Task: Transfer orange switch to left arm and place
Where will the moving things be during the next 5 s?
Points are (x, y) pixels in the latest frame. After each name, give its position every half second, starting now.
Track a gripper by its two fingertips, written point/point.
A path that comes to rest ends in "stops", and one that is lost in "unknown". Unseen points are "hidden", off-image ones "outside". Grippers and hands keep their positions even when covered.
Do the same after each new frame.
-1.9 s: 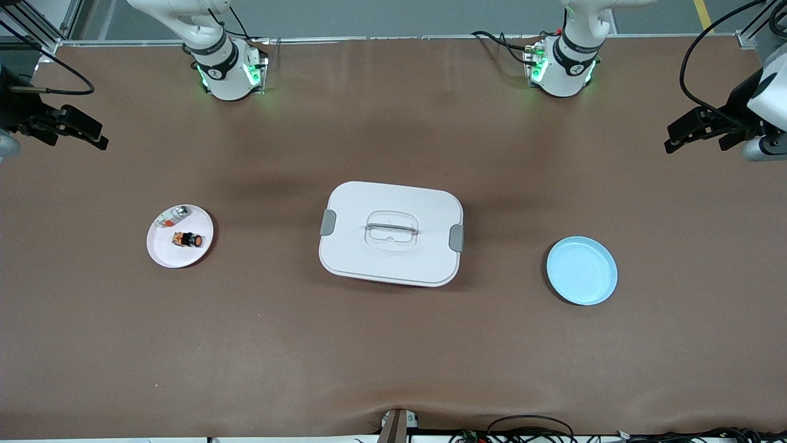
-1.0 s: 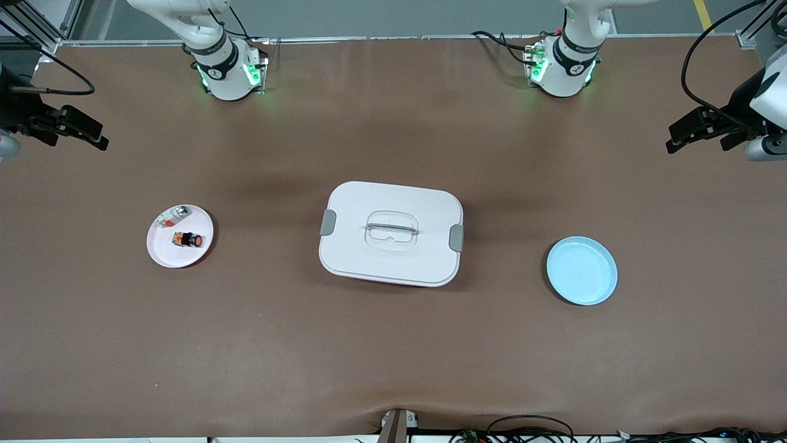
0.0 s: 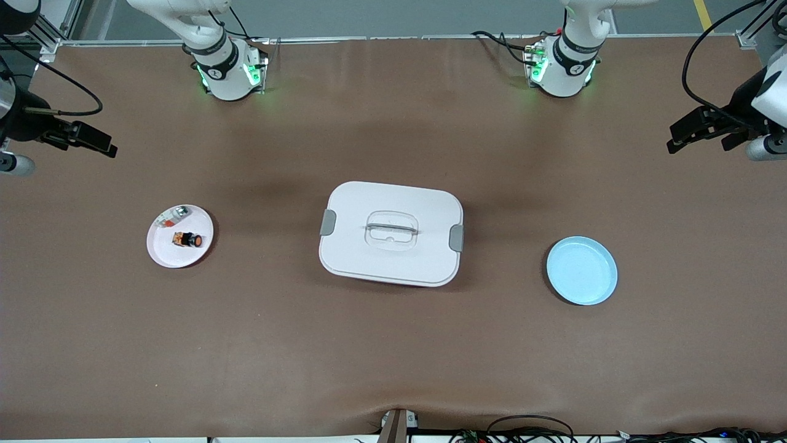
robot's right gripper: (70, 146)/(114, 153) (83, 156)/(125, 163) (82, 159)/(124, 166) (91, 169)/(132, 176) (89, 173)/(131, 167) (100, 191)/(132, 167) (133, 218)/(153, 187) (155, 242)/(169, 208) (170, 262)/(179, 229) (178, 264)/(184, 231) (174, 251)/(185, 220)

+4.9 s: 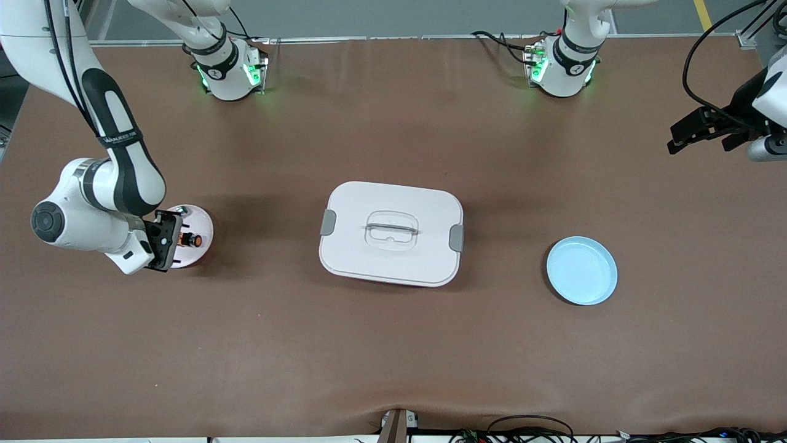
robot's right gripper: (177, 259)/(185, 227) (151, 235)/(172, 212) (143, 227)/(172, 216) (105, 232)/(141, 222) (119, 227)/(156, 225) (130, 237)/(164, 238) (148, 237)/(178, 242) (160, 242)/(190, 245) (164, 240)/(194, 241) (167, 237)/(196, 238) (168, 235)/(198, 237)

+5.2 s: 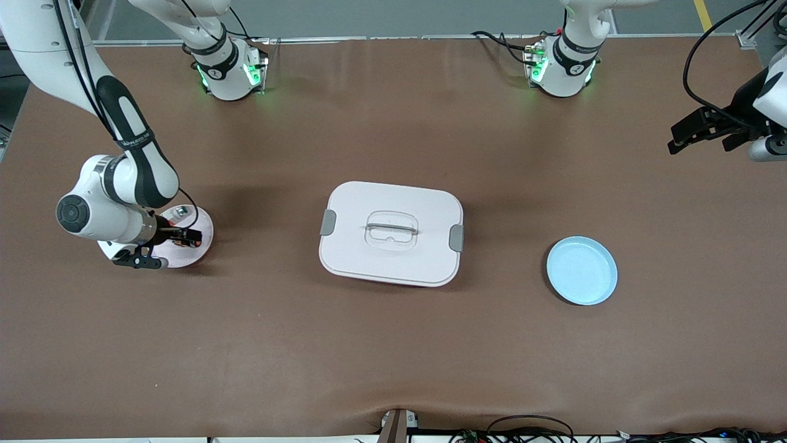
orange and black switch: (187, 240) (187, 240) (187, 240) (187, 239) (191, 231) (207, 218) (253, 201) (315, 189) (377, 186) (439, 182) (478, 182)
robot's left gripper: (673, 150)/(722, 147) (673, 150)/(722, 147) (673, 150)/(722, 147) (673, 150)/(722, 147) (673, 150)/(723, 147) (666, 143)/(714, 145) (620, 133)/(652, 145) (558, 147)/(589, 163) (497, 153)/(530, 169) (481, 174)/(513, 187) (474, 182)/(506, 196)
robot's right gripper: (169, 235)/(198, 237) (168, 235)/(197, 239) (170, 235)/(199, 240) (176, 234)/(197, 238) (180, 224)/(200, 231) (198, 207)/(216, 220) (239, 187)/(254, 208) (317, 164)/(329, 192) (425, 158)/(430, 192) (471, 171)/(469, 206) (488, 167)/(485, 201)

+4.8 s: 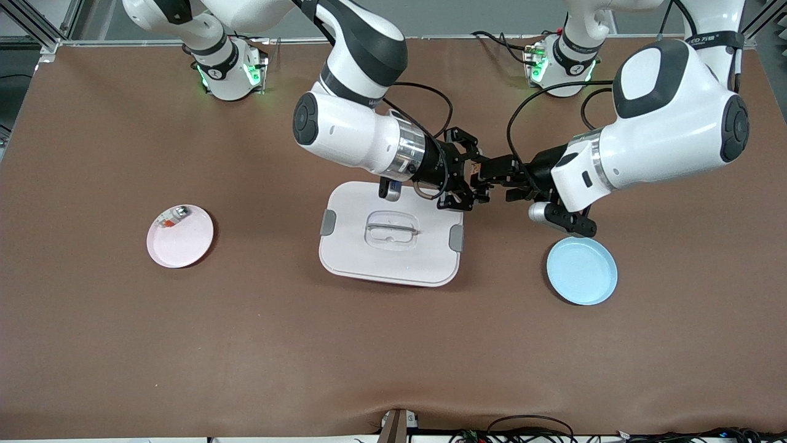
orange and black switch: (477, 180) (478, 185) (480, 190) (481, 196) (482, 197) (490, 193) (508, 182) (555, 157) (608, 139) (634, 141) (652, 164)
robot's left gripper: (474, 180)/(506, 194) (473, 184)/(504, 198) (469, 184)/(497, 197) (474, 186)/(495, 199) (476, 189)/(488, 196) (477, 188)/(488, 194) (503, 176)/(514, 182) (552, 151)/(564, 158) (604, 132)/(619, 135) (618, 140)/(632, 134) (640, 168)/(647, 154)
robot's right gripper: (489, 165)/(486, 198) (491, 168)/(487, 202) (495, 169)/(491, 204) (492, 176)/(487, 210) (493, 177)/(487, 212) (492, 174)/(484, 216) (491, 173)/(481, 219) (470, 179)/(471, 224) (422, 183)/(447, 213) (337, 193)/(375, 200) (256, 204)/(298, 198)

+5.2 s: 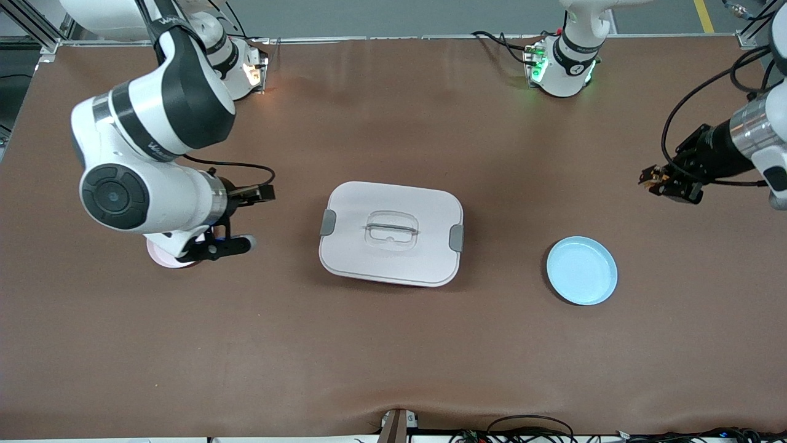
orange and black switch: (659, 182) (637, 208) (616, 234) (594, 261) (589, 263) stops
robot's left gripper: (654, 191)/(659, 176) (627, 229)/(628, 215) (611, 248)/(612, 235) (593, 266)/(593, 254) (587, 268)/(588, 256) (584, 272)/(584, 261) (585, 272)/(585, 260) (585, 271)/(586, 260) (588, 281)/(588, 257) (595, 284)/(599, 253) (591, 271)/(620, 254)
robot's right gripper: (223, 202)/(266, 195) (176, 185)/(223, 180) (124, 179)/(173, 181) (85, 180)/(133, 186) (84, 166)/(131, 169) (72, 161)/(120, 166) (63, 165)/(110, 172) (63, 161)/(109, 168) (64, 152)/(109, 159) (75, 144)/(119, 150) (71, 137)/(115, 143)

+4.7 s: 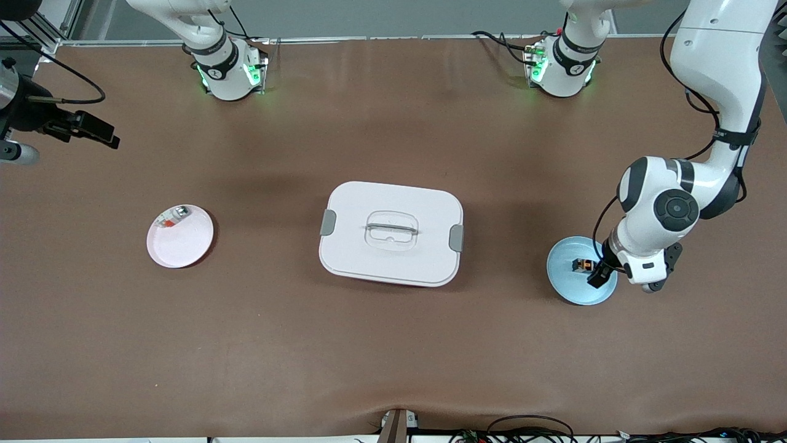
robot's left gripper: (592, 279)/(608, 252) (593, 267)/(627, 257) (606, 264)/(643, 259) (633, 259)/(674, 255) (667, 252)/(713, 249) (680, 236)/(729, 232) (685, 224)/(737, 220) (677, 217)/(731, 214) (676, 207)/(729, 205) (676, 187)/(729, 184) (677, 175)/(731, 172)
robot's right gripper: (72, 138)/(116, 144) (70, 135)/(114, 143) (72, 135)/(116, 142) (74, 124)/(118, 132) (67, 128)/(111, 135) (64, 128)/(109, 135) (64, 128)/(110, 133) (62, 128)/(108, 133) (62, 126)/(109, 130) (60, 125)/(107, 129) (56, 128)/(104, 131)

